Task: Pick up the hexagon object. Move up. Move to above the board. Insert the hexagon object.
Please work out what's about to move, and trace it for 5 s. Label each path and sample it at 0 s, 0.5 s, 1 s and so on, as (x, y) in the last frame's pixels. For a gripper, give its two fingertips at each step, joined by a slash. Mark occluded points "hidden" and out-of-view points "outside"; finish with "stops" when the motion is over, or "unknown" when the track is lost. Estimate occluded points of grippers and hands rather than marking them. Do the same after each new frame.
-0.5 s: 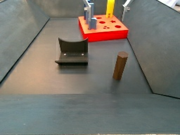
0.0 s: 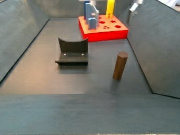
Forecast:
brown hexagonal peg: (120, 66) (120, 66) (120, 66) (122, 66) (128, 65) (128, 64) (128, 65) (130, 54) (129, 41) hidden hidden
gripper: (100, 26)/(127, 25) (117, 40)/(144, 38) (110, 52)/(137, 51) (115, 64)/(141, 64) (123, 66)/(134, 66) (122, 64)/(133, 64) (122, 65)/(133, 64) (123, 55)/(135, 55) (121, 43)/(134, 43) (119, 17)/(134, 18) outside

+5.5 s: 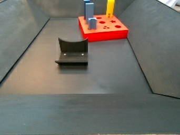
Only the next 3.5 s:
brown hexagonal peg: hidden hidden hidden hidden hidden hidden (118, 4) (120, 12)
gripper: outside outside outside outside outside outside (114, 2)/(122, 1) (117, 11)/(124, 10)

